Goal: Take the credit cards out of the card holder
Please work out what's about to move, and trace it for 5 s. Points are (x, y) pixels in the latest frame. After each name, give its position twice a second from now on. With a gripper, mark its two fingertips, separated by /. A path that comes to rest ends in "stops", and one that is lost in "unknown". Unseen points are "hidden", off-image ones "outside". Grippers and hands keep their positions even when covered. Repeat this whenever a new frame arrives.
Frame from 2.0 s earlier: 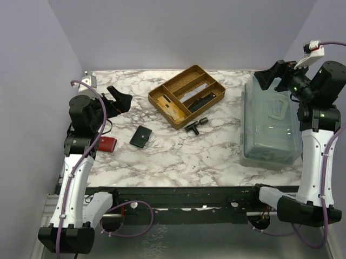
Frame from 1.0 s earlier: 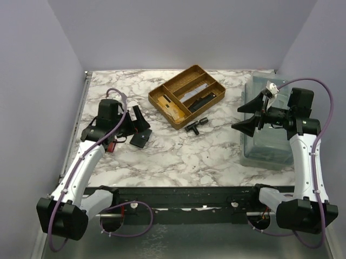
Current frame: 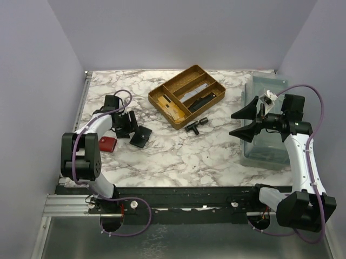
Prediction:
black card holder: (141, 137) (144, 137) (147, 138) (153, 141) (165, 144) (179, 149) (186, 153) (188, 154) stops
robot's left gripper: (130, 136)/(140, 132) (132, 140)/(140, 136) (142, 141)/(144, 140) (146, 143)/(146, 143) (161, 143)/(161, 143) (174, 150)/(174, 150) (182, 154)/(182, 154) (185, 155)/(185, 155) stops
robot's right gripper: (230, 132)/(231, 116) (230, 131)/(230, 116) (202, 140)/(201, 126) (196, 146)/(195, 132) (199, 155)/(198, 139) (201, 158)/(199, 143) (192, 159)/(189, 146) (191, 162)/(189, 151) (190, 158)/(189, 150) (190, 155)/(190, 153) (191, 159)/(190, 154)

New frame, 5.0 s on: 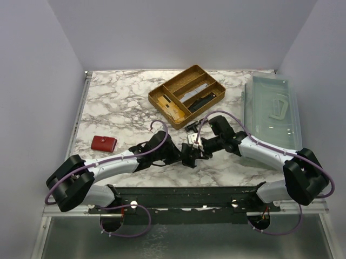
black card holder: (189, 155) (191, 158) (187, 159) (185, 159) (187, 153) (189, 159) (189, 162) (190, 165) (190, 166) (183, 158) (183, 158)
robot's left gripper: (185, 157)/(185, 157) (187, 159)/(187, 159) (184, 159)/(184, 159) (180, 160)/(180, 160) (182, 156)/(182, 156) (186, 160)/(186, 160) (187, 164)/(187, 164) (187, 164)/(187, 164) (187, 165)/(187, 165) (180, 159)/(180, 159) (180, 158)/(180, 158)
robot's right gripper: (191, 159)/(190, 154) (191, 161)/(189, 155) (188, 158)/(188, 158) (188, 160)/(188, 160) (193, 164)/(191, 161) (195, 169)/(191, 160) (194, 170)/(190, 162) (193, 172)/(190, 166) (190, 169)/(190, 169) (190, 168)/(190, 168) (193, 174)/(190, 167)

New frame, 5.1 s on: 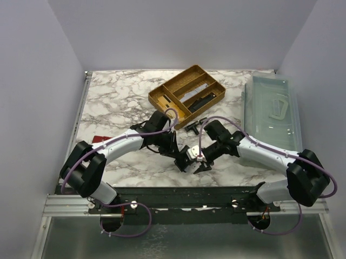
black card holder: (184, 159) (184, 159) (184, 159) (183, 159) (180, 159) (178, 159) stops
robot's left gripper: (181, 158)/(181, 158) (180, 160)/(180, 160) (180, 161)/(180, 161) (178, 158)/(178, 158) (174, 158)/(174, 158) (173, 159)/(173, 159) (164, 154)/(170, 152) (167, 156)/(178, 159) stops
robot's right gripper: (193, 173)/(188, 165) (188, 170)/(181, 163) (186, 166)/(183, 163) (183, 162)/(183, 162) (190, 168)/(190, 168) (197, 170)/(193, 164) (197, 163)/(193, 152) (198, 162)/(195, 150) stops

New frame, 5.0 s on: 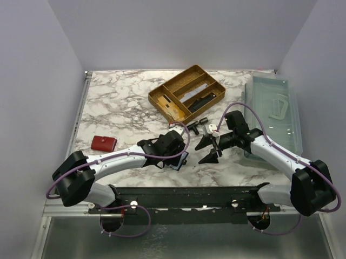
black card holder: (176, 158) (172, 155) (171, 155) (167, 153) stops
robot's left gripper: (166, 154)/(178, 160) (170, 156)/(170, 156) (164, 152)/(164, 152) (150, 151)/(152, 149) (152, 144)/(163, 143) (159, 157)/(173, 160) (158, 155)/(172, 160) (158, 155)/(170, 160) (154, 152)/(160, 153) (145, 149)/(155, 145) (175, 157)/(181, 157)
robot's right gripper: (199, 162)/(195, 149) (199, 162)/(195, 149) (193, 157)/(191, 149) (175, 151)/(175, 151) (174, 154)/(174, 154) (177, 154)/(177, 154) stops

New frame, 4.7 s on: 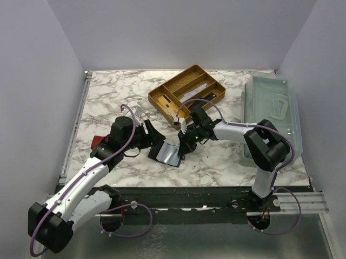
black card holder: (165, 153) (165, 153) (165, 153) (165, 153) (166, 153) (167, 153) (167, 153) (167, 154) (169, 156) (174, 157) (176, 155)
robot's left gripper: (156, 140)/(165, 138) (175, 158)/(180, 159) (170, 160)/(174, 160) (159, 156)/(168, 155) (162, 157)/(172, 158) (167, 158)/(179, 158) (167, 157)/(178, 156) (167, 158)/(176, 157) (169, 161)/(176, 158) (173, 161)/(180, 160) (174, 160)/(180, 159)
robot's right gripper: (178, 155)/(178, 155) (179, 153)/(179, 153) (179, 153)/(179, 153) (179, 153)/(179, 153) (179, 153)/(179, 153) (179, 151)/(179, 151) (178, 150)/(178, 150) (178, 150)/(178, 150) (179, 148)/(179, 148) (179, 149)/(179, 148) (180, 150)/(180, 150)

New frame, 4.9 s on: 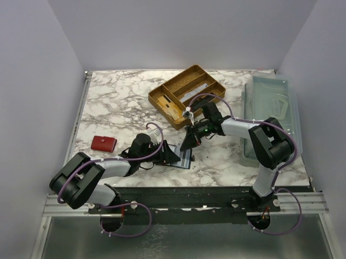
black card holder: (175, 156) (178, 152) (180, 149) (180, 144) (179, 141) (179, 139) (182, 139) (184, 142) (184, 144) (183, 146) (183, 147)
robot's left gripper: (174, 160)/(180, 159) (174, 161)/(180, 160) (178, 153)/(184, 152) (178, 146)/(184, 146) (174, 142)/(181, 141) (178, 142)/(183, 139) (181, 141)/(186, 139) (184, 146)/(188, 144) (183, 146)/(188, 144) stops
robot's right gripper: (180, 150)/(180, 150) (181, 151)/(181, 151) (184, 149)/(183, 148) (186, 146)/(186, 144) (185, 142)/(186, 139) (183, 141)/(185, 139) (188, 136)/(189, 135) (188, 136)/(189, 137) (188, 136)/(189, 137) stops

